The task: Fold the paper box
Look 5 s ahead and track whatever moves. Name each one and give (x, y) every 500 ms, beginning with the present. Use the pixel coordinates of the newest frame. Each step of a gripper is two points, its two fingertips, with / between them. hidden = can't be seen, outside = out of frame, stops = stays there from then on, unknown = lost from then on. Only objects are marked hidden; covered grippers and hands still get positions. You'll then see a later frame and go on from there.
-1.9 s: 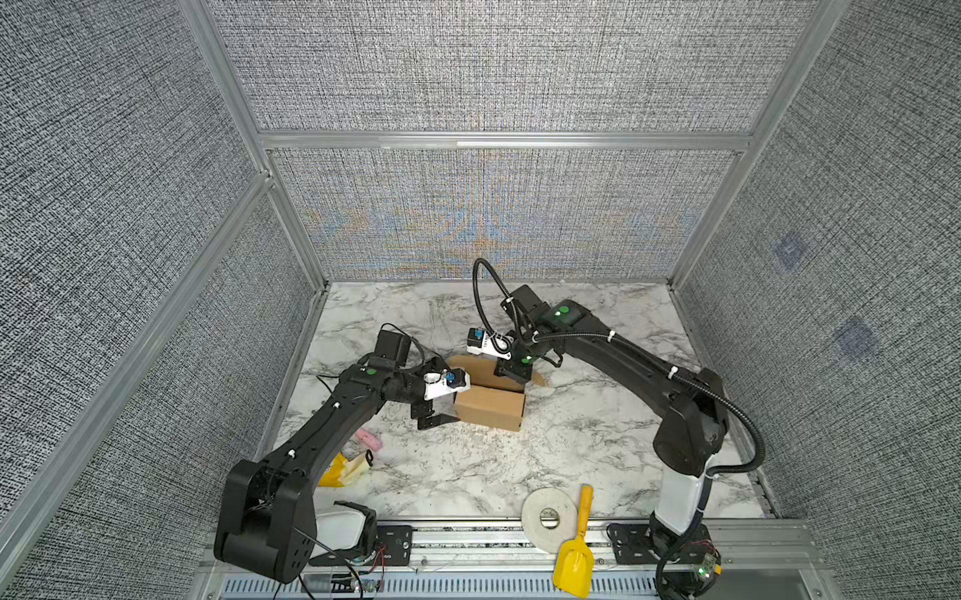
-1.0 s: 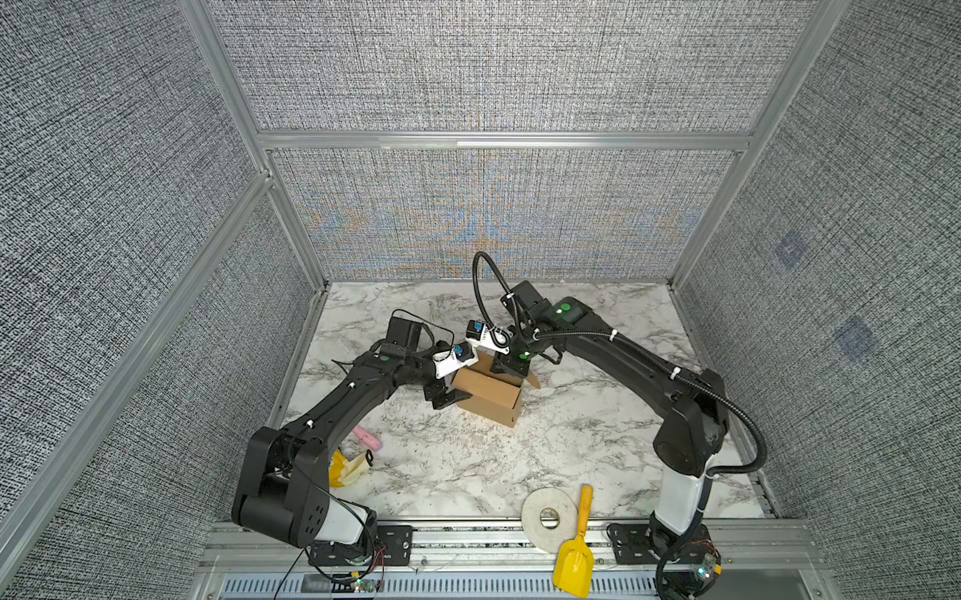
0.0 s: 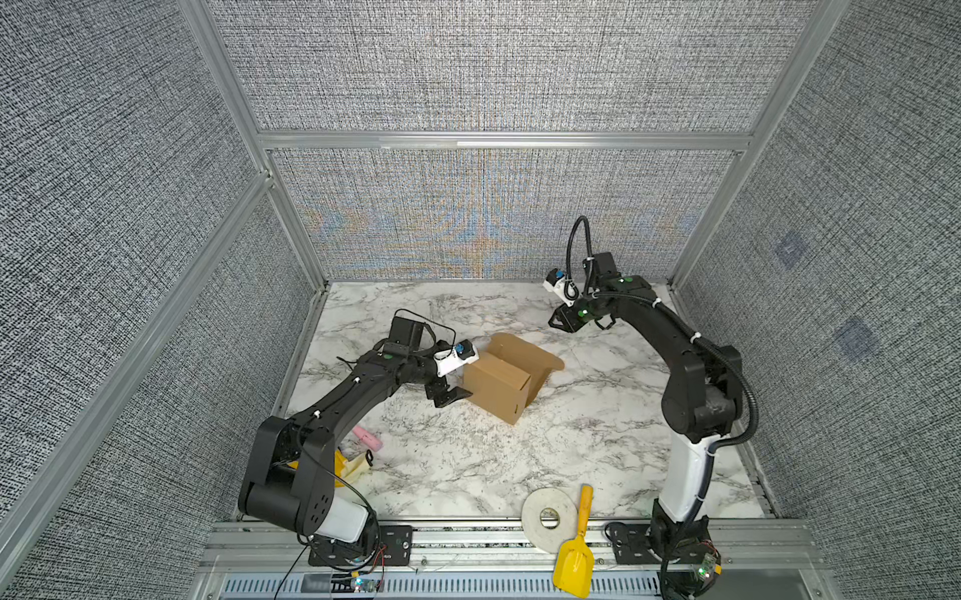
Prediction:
brown cardboard box: (508, 378) (508, 378) (506, 378) (505, 378) (502, 376) (498, 365) (495, 376) (494, 389) stops
small yellow cylinder: hidden hidden hidden hidden hidden hidden (495, 405) (487, 416) (480, 420) stops
robot's left gripper: (461, 360)/(470, 393) (462, 355)/(472, 390) (446, 348)/(463, 380) (432, 349)/(454, 373) (427, 339)/(449, 361) (427, 306)/(446, 335) (429, 297)/(444, 331) (439, 308)/(454, 338) (455, 330)/(465, 345) (458, 336)/(465, 345) (462, 341)/(464, 344)
robot's right gripper: (550, 324)/(557, 319) (562, 335)/(571, 333) (553, 369)/(562, 372) (544, 372)/(554, 379) (543, 366)/(543, 367) (537, 343)/(538, 343) (522, 338)/(523, 338) (515, 345)/(515, 345) stops

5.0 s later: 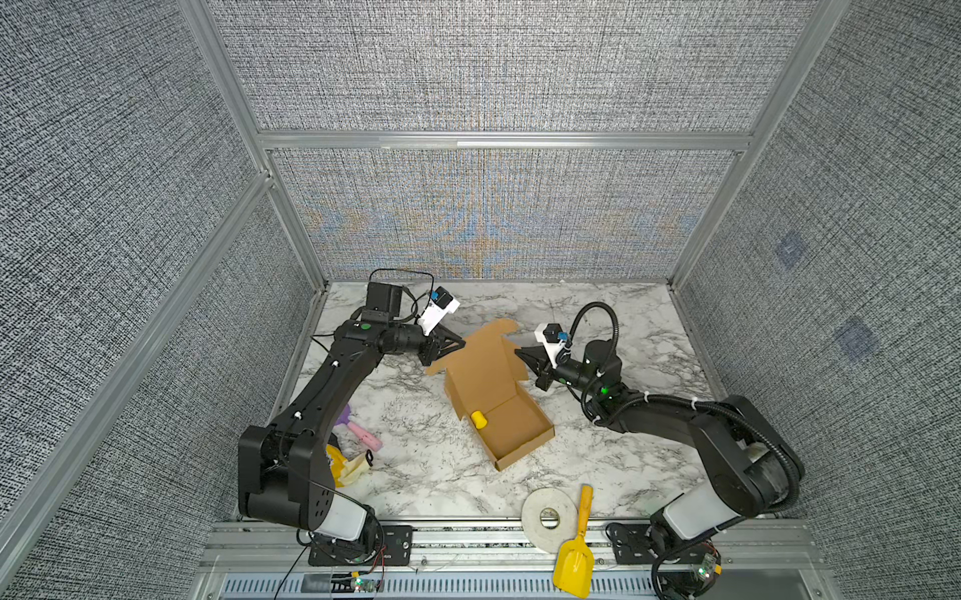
small yellow cylinder: (479, 420) (467, 396) (466, 399) (466, 401) (465, 401) (464, 400) (466, 402) stops
robot's left gripper: (462, 341)/(464, 344) (462, 336)/(463, 337) (469, 345)/(469, 345) (468, 339)/(468, 340) (472, 342)/(473, 343) (476, 359)/(476, 360) (476, 355)/(476, 356) (477, 354)/(477, 355) (459, 332)/(470, 359) (411, 352)/(430, 381) (408, 359)/(419, 390)
robot's right gripper: (516, 349)/(517, 349) (521, 355)/(527, 347) (531, 347)/(539, 343) (519, 358)/(525, 354) (514, 370)/(521, 365) (522, 384)/(529, 380) (524, 399)/(532, 393) (561, 358)/(571, 353) (518, 374)/(523, 366) (518, 378)/(523, 370) (520, 382)/(525, 374)

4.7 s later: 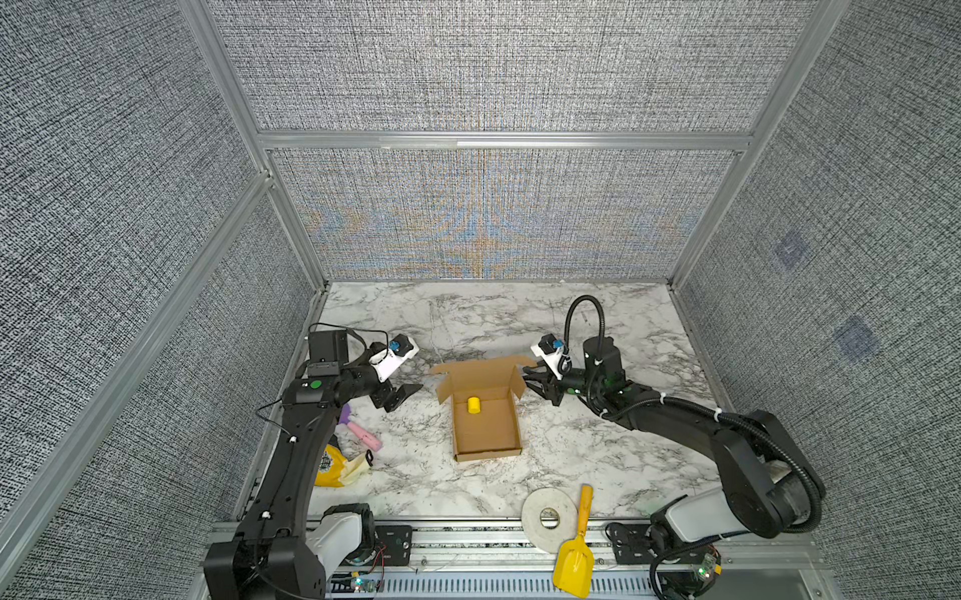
robot's left gripper: (403, 356)/(420, 385) (420, 366)/(427, 399) (429, 371)/(433, 394) (430, 384)/(430, 388) (440, 397)/(440, 401) (450, 390)/(450, 394) (448, 404)/(448, 408) (446, 413)/(446, 417) (442, 422)/(440, 433) (439, 385)/(436, 412) (462, 368)/(460, 392)
robot's right gripper: (519, 378)/(524, 370) (520, 381)/(525, 373) (518, 388)/(523, 379) (517, 386)/(522, 379) (518, 396)/(523, 387) (512, 392)/(517, 384) (514, 407)/(518, 399) (518, 415)/(523, 407) stops

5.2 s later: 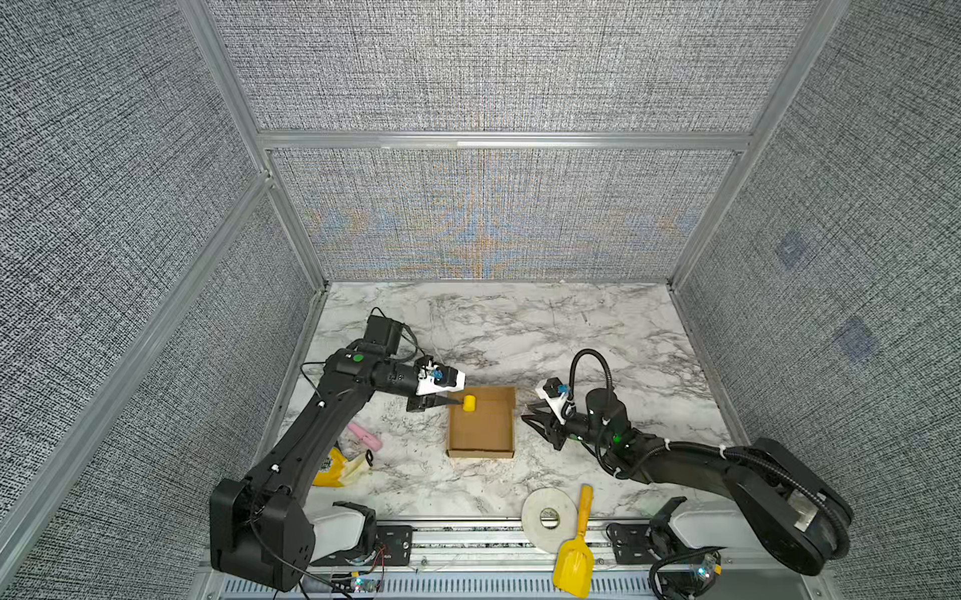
robot's left gripper: (464, 385)/(462, 402) (463, 421)/(459, 439) (462, 433)/(455, 456) (446, 418)/(443, 438) (434, 434)/(433, 453) (429, 416)/(432, 433) (422, 414)/(428, 437) (423, 395)/(431, 417) (427, 399)/(435, 418) (444, 407)/(450, 420) (445, 410)/(449, 414)
robot's right gripper: (522, 417)/(527, 408) (541, 417)/(548, 408) (530, 433)/(536, 423) (532, 429)/(538, 418) (518, 452)/(523, 440) (508, 452)/(512, 435) (494, 427)/(496, 414) (489, 432)/(492, 419) (488, 437)/(491, 424) (519, 433)/(526, 415) (535, 444)/(542, 417)

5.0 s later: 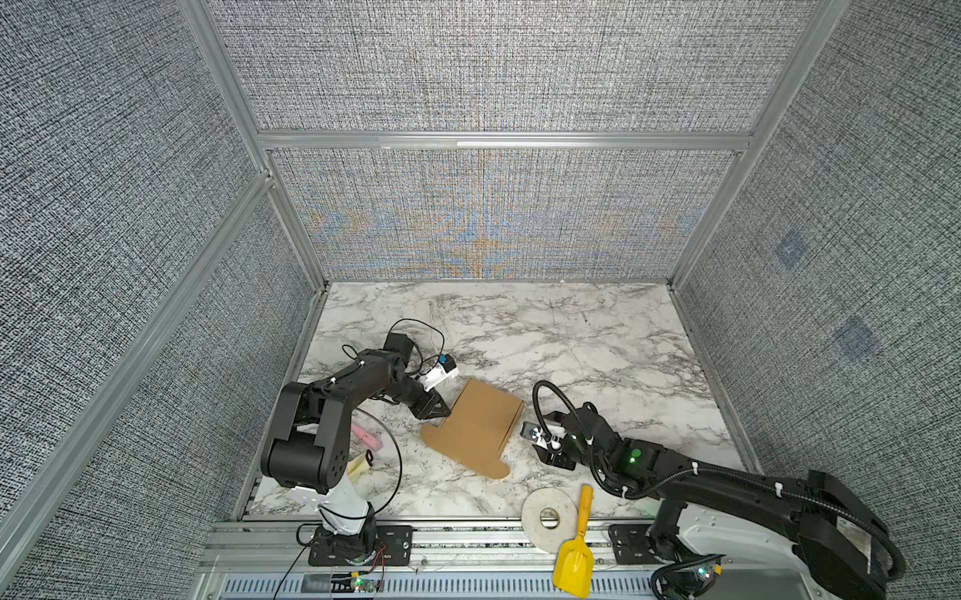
brown cardboard box: (476, 427) (475, 426) (473, 423) (472, 420) (478, 403) (490, 378) (505, 361) stops
robot's left gripper: (445, 410)/(449, 414) (444, 411)/(448, 414) (443, 410)/(446, 412) (442, 409)/(446, 412) (440, 390)/(446, 397) (413, 320)/(426, 338) (434, 340)/(438, 370) (453, 352)/(451, 388) (459, 343)/(456, 376) (463, 342)/(459, 375) (459, 346)/(456, 383)
robot's right gripper: (535, 443)/(542, 417) (521, 440)/(523, 410) (513, 434)/(511, 405) (503, 427)/(500, 404) (500, 418)/(500, 398) (514, 399)/(521, 380) (529, 384)/(538, 366) (531, 386)/(534, 366) stops

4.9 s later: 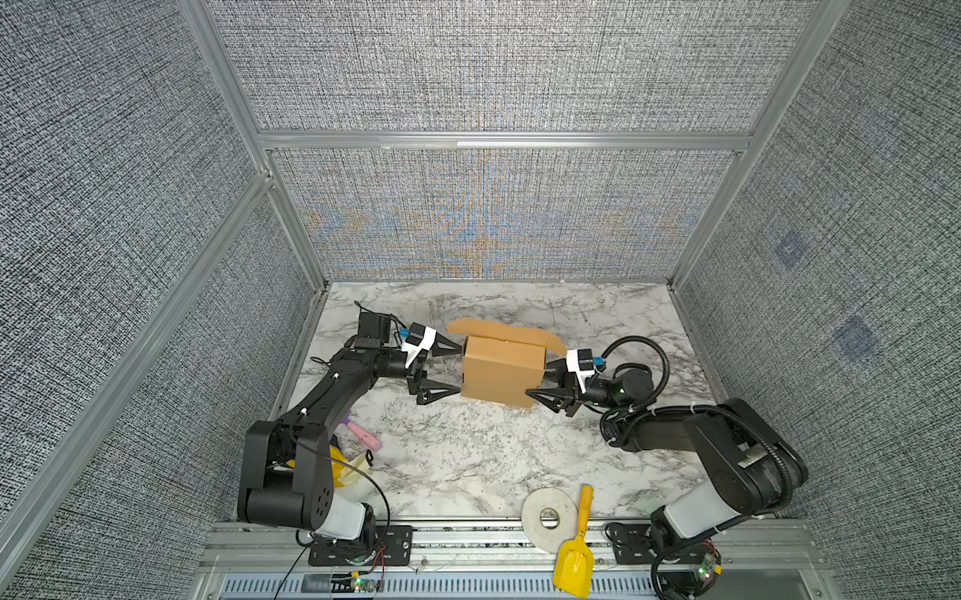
brown cardboard box: (505, 363) (503, 374) (499, 390) (492, 393) (488, 396) (487, 397) (487, 399) (491, 401) stops
robot's left gripper: (464, 351)/(460, 388) (438, 289)/(447, 328) (475, 334)/(475, 372) (491, 353)/(489, 389) (488, 373)/(487, 408) (490, 380)/(489, 404) (489, 385)/(488, 405) (493, 382)/(492, 406) (495, 378)/(494, 405) (495, 384)/(495, 406) (494, 385)/(495, 402)
robot's right gripper: (527, 387)/(528, 368) (529, 392)/(530, 375) (521, 407)/(521, 390) (514, 412)/(513, 394) (513, 412)/(513, 394) (513, 413)/(513, 395) (513, 416)/(514, 393) (541, 420)/(550, 388) (578, 352)/(595, 338) (556, 385)/(578, 362) (552, 368)/(573, 356)

